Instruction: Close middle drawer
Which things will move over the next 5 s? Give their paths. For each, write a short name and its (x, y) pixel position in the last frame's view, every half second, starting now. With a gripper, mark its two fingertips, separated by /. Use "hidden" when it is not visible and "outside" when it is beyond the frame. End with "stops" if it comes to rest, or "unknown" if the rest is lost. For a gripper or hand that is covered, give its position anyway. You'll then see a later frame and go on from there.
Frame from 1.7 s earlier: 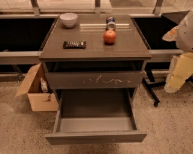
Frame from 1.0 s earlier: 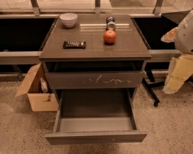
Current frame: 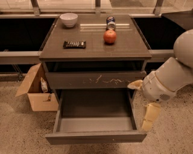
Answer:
robot gripper: (128, 86)/(143, 131) (126, 88)/(142, 133) (119, 97)/(134, 138) (114, 109)/(129, 145) (111, 121)/(122, 148) (110, 135)/(114, 146) (110, 141)/(112, 145) (109, 144)/(111, 146) (110, 148)/(112, 150) (112, 148)/(113, 150) (114, 145)/(115, 148)

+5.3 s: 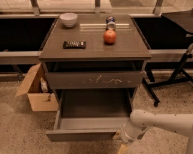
gray middle drawer: (96, 112) (96, 107) (95, 104) (95, 104) (95, 104) (95, 104) (95, 104) (95, 104) (95, 103) (95, 99) (95, 97)
robot gripper: (113, 138)/(119, 153) (113, 129)/(123, 153) (115, 123)/(124, 152) (112, 129)/(119, 148) (114, 132)/(117, 140) (117, 131)/(119, 133) (119, 128)/(121, 129) (119, 126)/(120, 130) (118, 122)/(124, 137) (118, 115)/(127, 141) (118, 113)/(126, 138)

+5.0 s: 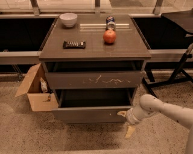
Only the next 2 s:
gray middle drawer: (95, 97) (95, 97) (95, 96) (95, 91) (95, 89)
robot gripper: (118, 113)/(126, 138) (118, 114)/(121, 122) (118, 111)/(119, 114) (119, 101)/(122, 119) (121, 95)/(126, 122)

